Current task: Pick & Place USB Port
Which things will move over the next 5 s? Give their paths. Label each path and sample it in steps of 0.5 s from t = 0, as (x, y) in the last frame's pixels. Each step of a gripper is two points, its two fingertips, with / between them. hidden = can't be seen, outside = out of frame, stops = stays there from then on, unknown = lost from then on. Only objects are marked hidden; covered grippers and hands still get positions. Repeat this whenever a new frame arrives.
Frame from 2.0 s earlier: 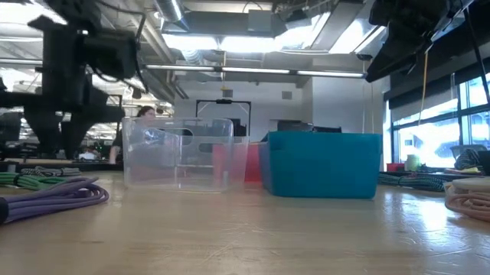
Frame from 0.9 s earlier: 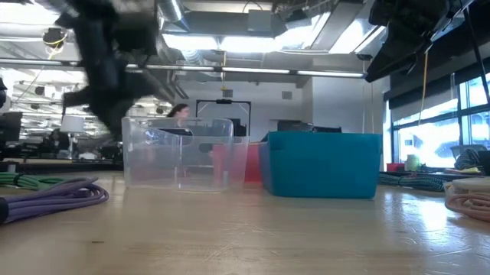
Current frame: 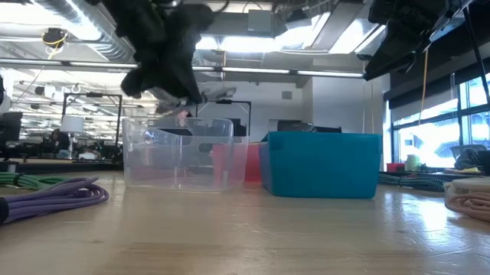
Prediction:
black-and-white braided cable: (194, 102) (182, 136) (194, 160) (196, 169) (194, 177) stops
robot's left gripper: (197, 104)/(198, 103) (195, 139)/(197, 138) (204, 165)/(206, 164) (204, 166)/(212, 162) (218, 106)/(224, 99) (170, 45)/(172, 42) outside outside outside outside outside
robot's right gripper: (366, 72)/(364, 79) (366, 72)/(364, 79) (366, 72)/(364, 79) (367, 72)/(365, 79) (367, 73)/(365, 80) (364, 62)/(360, 68) outside outside (381, 35)/(388, 38) (391, 69)/(399, 70) (400, 116)/(415, 116)

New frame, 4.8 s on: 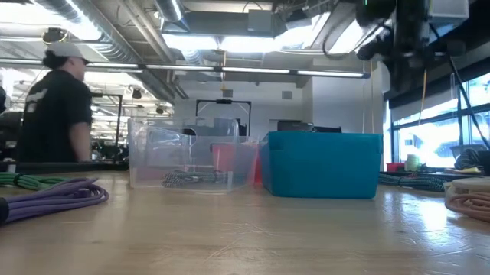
robot's left gripper: outside outside outside outside outside outside outside outside outside outside (218, 20)/(218, 19)
robot's right gripper: (397, 92)/(410, 91) (397, 143)/(412, 144) (397, 165)/(412, 167) (404, 179)/(418, 183) (385, 173)/(386, 173) (318, 47)/(318, 47) outside outside outside outside (322, 12)/(330, 21)

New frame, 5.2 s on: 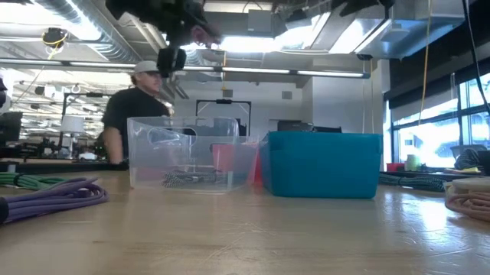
red cable bundle: (202, 36) (205, 92) (204, 134) (201, 170) (196, 173) stops
teal braided cable: (412, 181) (412, 181) (412, 181) (412, 181) (412, 181) (412, 181) (412, 181) (412, 181) (401, 156) (355, 53) hidden
robot's left gripper: (219, 40)/(220, 39) (215, 101)/(216, 100) (206, 161)/(207, 160) (203, 158)/(217, 149) (216, 36)/(223, 17) outside outside outside outside outside outside
robot's right gripper: (331, 9)/(340, 16) (344, 24)/(352, 28) (347, 27)/(355, 31) (347, 27)/(355, 31) (361, 39)/(371, 45) (371, 107)/(386, 112) (382, 141)/(400, 145) (383, 169)/(401, 174) (387, 184)/(390, 185) (315, 30)/(315, 31) outside

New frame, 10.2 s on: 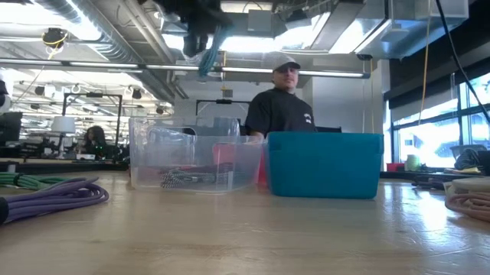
teal braided cable: (214, 46) (208, 106) (204, 157) (205, 167) stops
dark purple cable bundle: (449, 182) (449, 182) (449, 182) (449, 182) (449, 182) (449, 182) (449, 182) (449, 182) (424, 127) hidden hidden
robot's left gripper: (232, 31)/(233, 27) (231, 96)/(233, 93) (236, 150)/(239, 147) (233, 134)/(250, 116) outside outside outside outside outside outside outside
robot's right gripper: outside/(342, 1) outside outside outside (372, 13)/(381, 24) (438, 104)/(452, 104) (464, 170)/(480, 169) (476, 195)/(488, 194) (452, 167)/(453, 167) (342, 27)/(343, 28) outside

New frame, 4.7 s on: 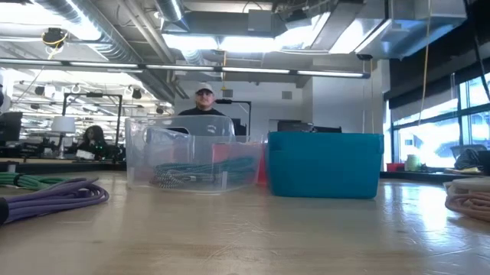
dark purple cable bundle: hidden hidden hidden hidden hidden hidden (193, 8) (199, 62) (212, 93) (207, 99) (196, 95)
robot's left gripper: outside outside outside outside outside outside (218, 5)/(218, 4) (218, 66)/(219, 65) (233, 93)/(233, 92) (235, 132)/(236, 131) (201, 105)/(202, 104)
robot's right gripper: outside outside outside outside outside outside (332, 3)/(345, 6) outside/(349, 1) outside outside outside

